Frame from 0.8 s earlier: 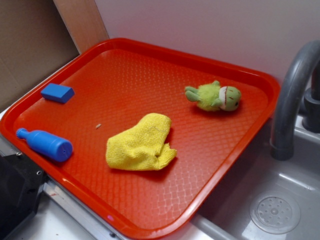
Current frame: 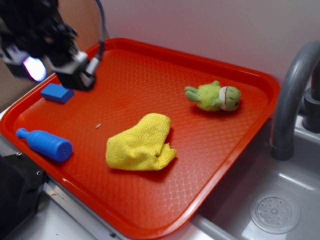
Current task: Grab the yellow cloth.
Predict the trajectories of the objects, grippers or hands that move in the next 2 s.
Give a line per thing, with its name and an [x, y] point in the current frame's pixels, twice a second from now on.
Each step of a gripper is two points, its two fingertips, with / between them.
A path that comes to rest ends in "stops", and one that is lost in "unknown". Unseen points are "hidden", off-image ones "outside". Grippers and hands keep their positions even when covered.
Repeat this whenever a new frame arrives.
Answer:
yellow cloth: [142, 145] [144, 147] [143, 142] [96, 127] [67, 118]
black robot gripper: [34, 79]/[78, 89] [97, 136]/[135, 147] [118, 130]/[153, 144] [75, 113]/[104, 127] [50, 103]/[75, 117]

